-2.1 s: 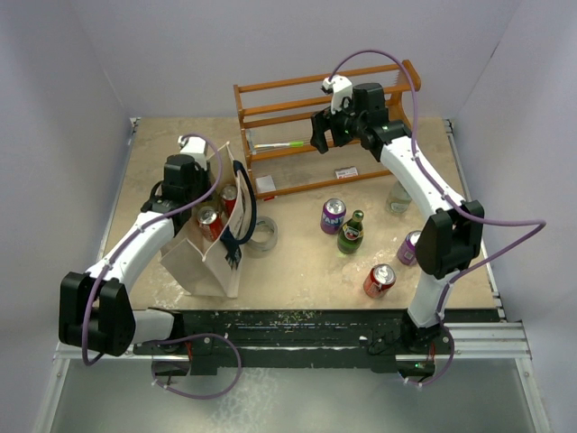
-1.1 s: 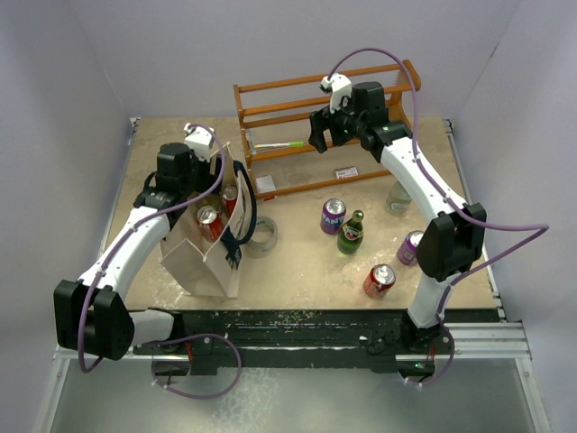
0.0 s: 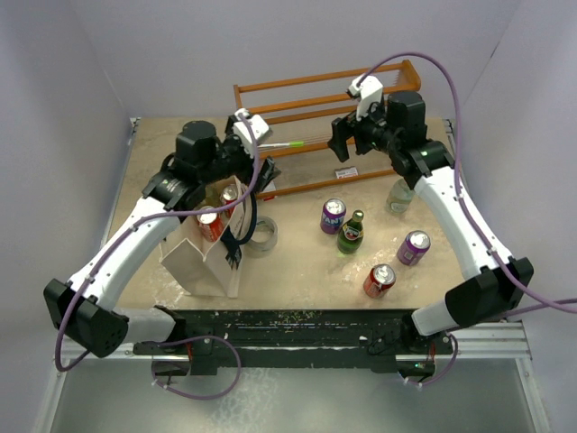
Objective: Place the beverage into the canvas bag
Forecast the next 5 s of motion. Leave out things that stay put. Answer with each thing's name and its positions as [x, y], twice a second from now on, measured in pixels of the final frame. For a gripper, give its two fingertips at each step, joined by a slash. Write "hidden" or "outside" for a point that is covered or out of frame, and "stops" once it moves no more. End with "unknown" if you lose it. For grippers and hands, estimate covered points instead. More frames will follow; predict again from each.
green glass bottle: [351, 233] [351, 233] [351, 233] [351, 233] [348, 235] [341, 232] [307, 183] [245, 149] [233, 175] [221, 201] [226, 203]
robot's left gripper: [258, 143]/[280, 170] [324, 174]/[334, 205] [358, 196]/[363, 225] [362, 210]/[365, 230] [363, 218]/[364, 226] [356, 212]/[356, 221] [302, 135]/[306, 145] [184, 106]/[194, 112] [195, 151]/[202, 157] [225, 173]/[229, 182] [234, 182]/[237, 191]
robot's right gripper: [330, 142]/[357, 124] [365, 153]/[397, 139] [394, 163]/[429, 156] [397, 167]/[431, 161] [400, 168]/[435, 163] [396, 165]/[429, 160] [390, 147]/[418, 143] [370, 135]/[396, 131] [339, 140]/[363, 131] [329, 144]/[353, 132] [326, 147]/[351, 135]

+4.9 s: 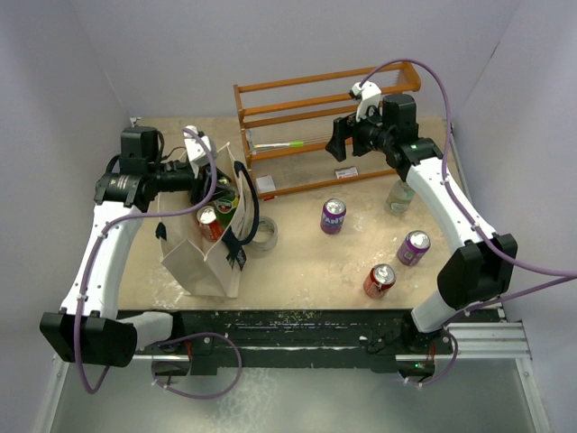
robot's left gripper: [233, 180]/[235, 190] [236, 182]/[238, 191] [238, 189]/[239, 198] [236, 200]/[237, 209] [234, 200]/[235, 208] [233, 197]/[235, 208] [226, 186]/[234, 210] [212, 148]/[229, 172] [238, 138]/[254, 165] [304, 167]/[310, 198] [325, 189]/[329, 217]
robot's right gripper: [327, 146]/[351, 134] [326, 150]/[350, 138] [327, 145]/[352, 133] [327, 145]/[353, 133] [327, 145]/[353, 132] [327, 145]/[353, 132] [328, 143]/[354, 129] [332, 148]/[359, 133] [342, 163]/[369, 146] [385, 144]/[418, 135] [402, 145]/[436, 140]

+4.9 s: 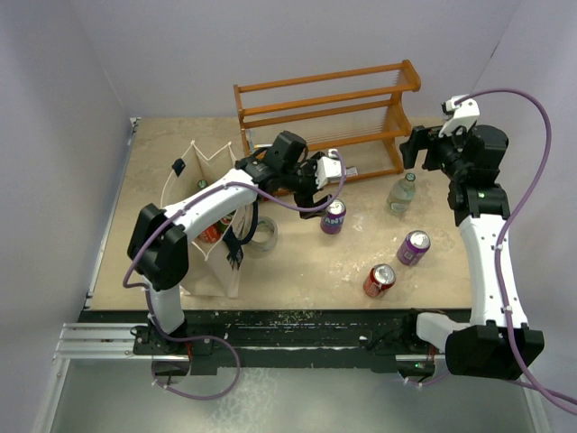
purple soda can: [333, 216] [333, 217] [333, 218] [333, 217] [337, 202] [340, 189] [333, 171] [286, 137] [209, 142] [202, 206] [195, 229]
robot's left gripper: [323, 186]/[328, 214] [332, 197]/[337, 223] [338, 204]/[344, 226] [339, 205]/[344, 224] [338, 203]/[343, 222] [349, 175]/[352, 197] [339, 156]/[343, 181] [295, 116]/[302, 142] [202, 117]/[215, 142] [198, 182]/[210, 204] [192, 207]/[204, 228]
robot's right gripper: [402, 144]/[436, 139] [406, 146]/[440, 142] [410, 147]/[443, 145] [411, 148]/[444, 146] [409, 147]/[442, 145] [407, 150]/[438, 147] [404, 150]/[434, 148] [377, 147]/[404, 142] [335, 138]/[359, 126] [315, 143]/[338, 130] [314, 146]/[337, 134]

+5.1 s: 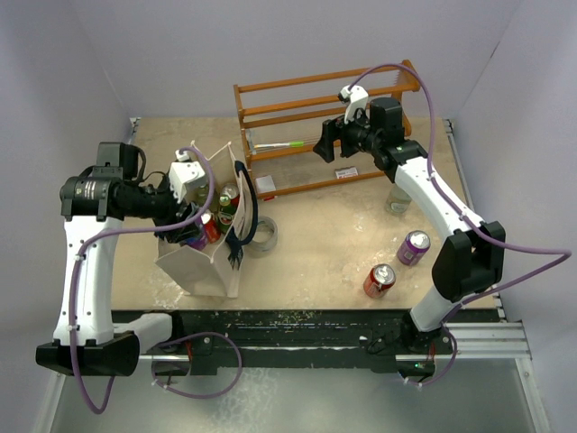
purple soda can: [194, 232] [192, 243] [194, 242] [198, 241] [200, 240] hidden hidden hidden hidden hidden hidden
robot's left gripper: [192, 211]/[203, 232] [194, 232]/[203, 252] [194, 222]/[206, 239] [194, 223]/[207, 240] [198, 228]/[209, 245] [199, 231]/[212, 246] [198, 227]/[213, 240] [199, 229]/[214, 241] [202, 230]/[216, 244] stops
robot's right gripper: [315, 148]/[338, 136] [316, 154]/[339, 142] [317, 155]/[341, 142] [318, 155]/[342, 142] [318, 156]/[342, 142] stops

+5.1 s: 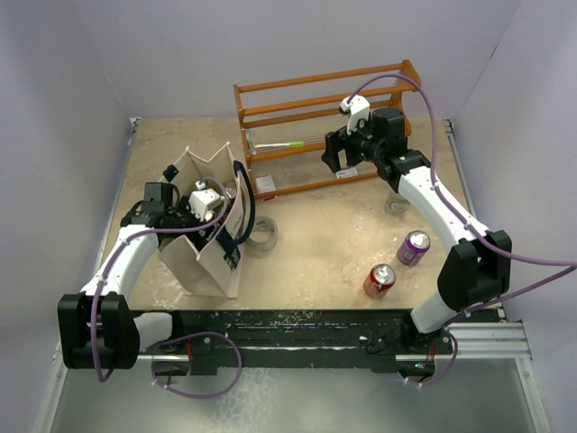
clear glass bottle: [401, 195] [401, 195] [401, 195] [401, 195] [401, 195] [401, 195] [401, 195] [401, 195] [399, 195] [377, 199] [333, 210]
robot's left gripper: [196, 230]/[214, 247] [193, 223]/[213, 244] [191, 216]/[211, 237] [188, 197]/[211, 219] [189, 158]/[214, 176] [200, 122]/[227, 142] [207, 113]/[234, 134] stops
robot's right gripper: [323, 157]/[347, 142] [323, 156]/[347, 141] [323, 154]/[348, 139] [323, 154]/[348, 138] [325, 152]/[352, 135] [373, 154]/[404, 144] [396, 180]/[424, 176] [400, 181]/[422, 181] [407, 177]/[414, 177] [370, 182]/[377, 179] [324, 201]/[329, 195]

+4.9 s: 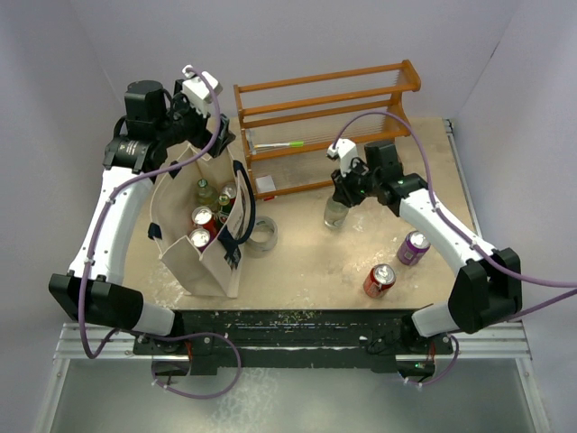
clear glass bottle: [337, 209] [322, 212] [317, 213] [317, 213] [317, 213] [317, 213] [317, 213] [317, 213] [316, 213] [316, 196] [305, 162]
robot's left gripper: [209, 112]/[235, 135] [206, 117]/[233, 140] [208, 117]/[234, 141] [221, 122]/[245, 147] [273, 143]/[287, 172] [314, 185]/[320, 213] [325, 193]/[329, 215] [325, 195]/[328, 210] [326, 199]/[327, 207] [327, 183]/[329, 192] [320, 149]/[322, 159]
robot's right gripper: [335, 195]/[340, 190] [313, 204]/[317, 197] [312, 204]/[316, 197] [313, 207]/[324, 185] [340, 177]/[362, 159] [366, 166]/[393, 156] [377, 168]/[404, 160] [378, 168]/[405, 161] [378, 169]/[405, 162] [377, 168]/[403, 161] [376, 159]/[403, 152]

